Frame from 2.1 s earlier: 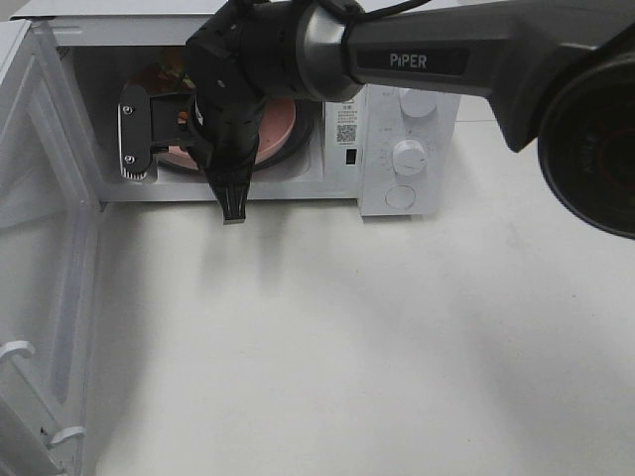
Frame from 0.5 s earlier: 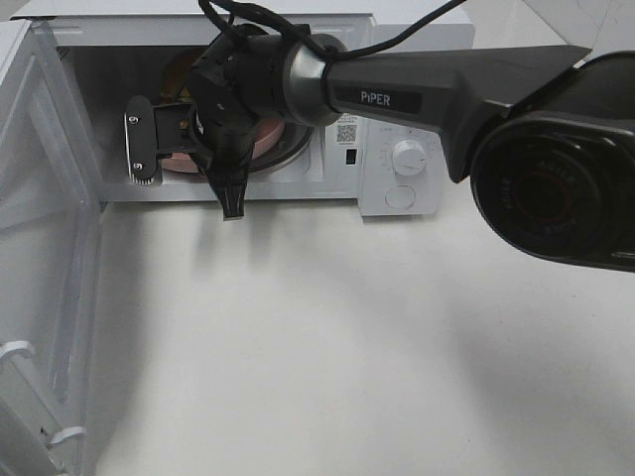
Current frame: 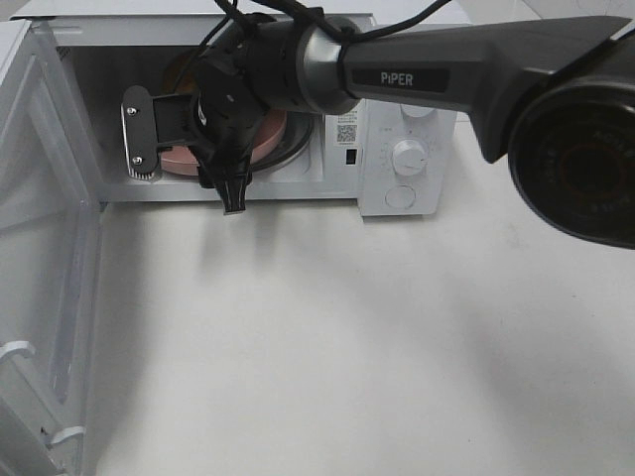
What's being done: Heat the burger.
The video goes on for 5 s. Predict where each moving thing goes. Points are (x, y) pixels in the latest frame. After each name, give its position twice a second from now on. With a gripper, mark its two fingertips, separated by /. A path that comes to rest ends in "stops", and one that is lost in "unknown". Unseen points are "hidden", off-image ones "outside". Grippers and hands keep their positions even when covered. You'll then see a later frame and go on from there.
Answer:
right gripper: (206, 181)/(210, 114) (216, 203)/(218, 126) (230, 219)/(232, 139) (254, 225)/(262, 141) (274, 226)/(317, 160) (341, 259)/(408, 260) (456, 273)/(536, 340) outside outside outside outside

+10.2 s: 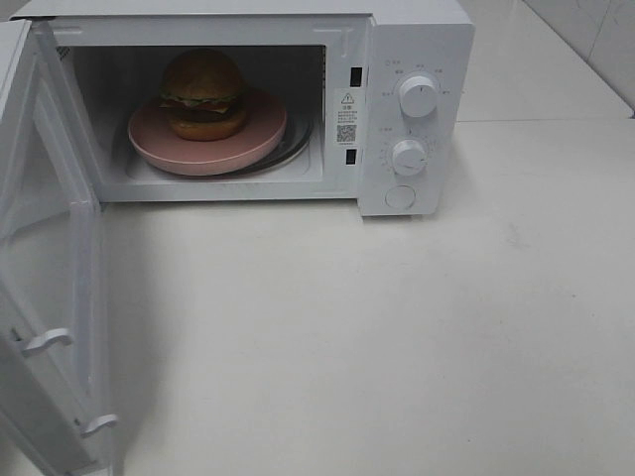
white microwave door: (46, 248) (101, 224) (156, 197) (195, 154) (201, 129) (202, 127) (203, 124) stops
left gripper: outside outside (117, 187)/(35, 153) (192, 153)/(122, 121) (236, 114)/(174, 87) (269, 93)/(211, 69) (295, 93)/(239, 71) (313, 119)/(255, 90) (341, 188)/(273, 141) (264, 219)/(176, 175) (183, 230)/(73, 214)

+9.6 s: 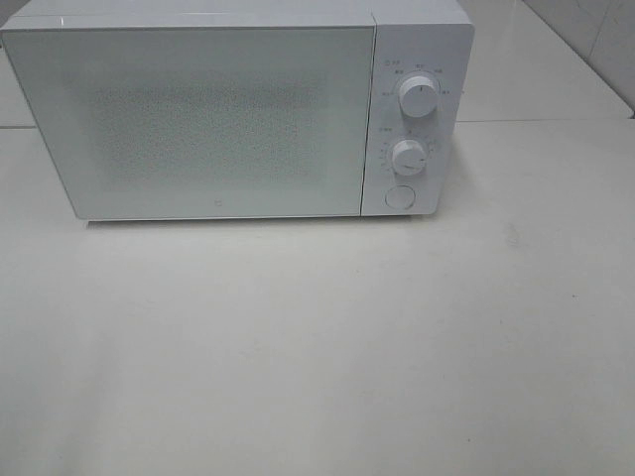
right gripper: outside outside outside outside (608, 91)/(633, 92) (573, 103)/(633, 106) (505, 150)/(596, 154) (426, 170)/(521, 171) (381, 160)/(473, 159) (367, 148)/(456, 148) (369, 146)/(453, 146)

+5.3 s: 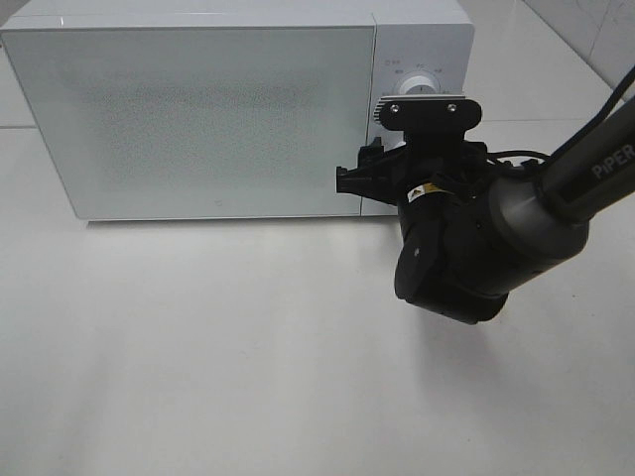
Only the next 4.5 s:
right gripper: (376, 142)/(456, 143) (376, 153)/(443, 153) (384, 153)/(433, 154) (391, 152)/(425, 156) (394, 147)/(423, 164) (400, 142)/(417, 171) (408, 140)/(408, 174) (414, 141)/(402, 174) stops

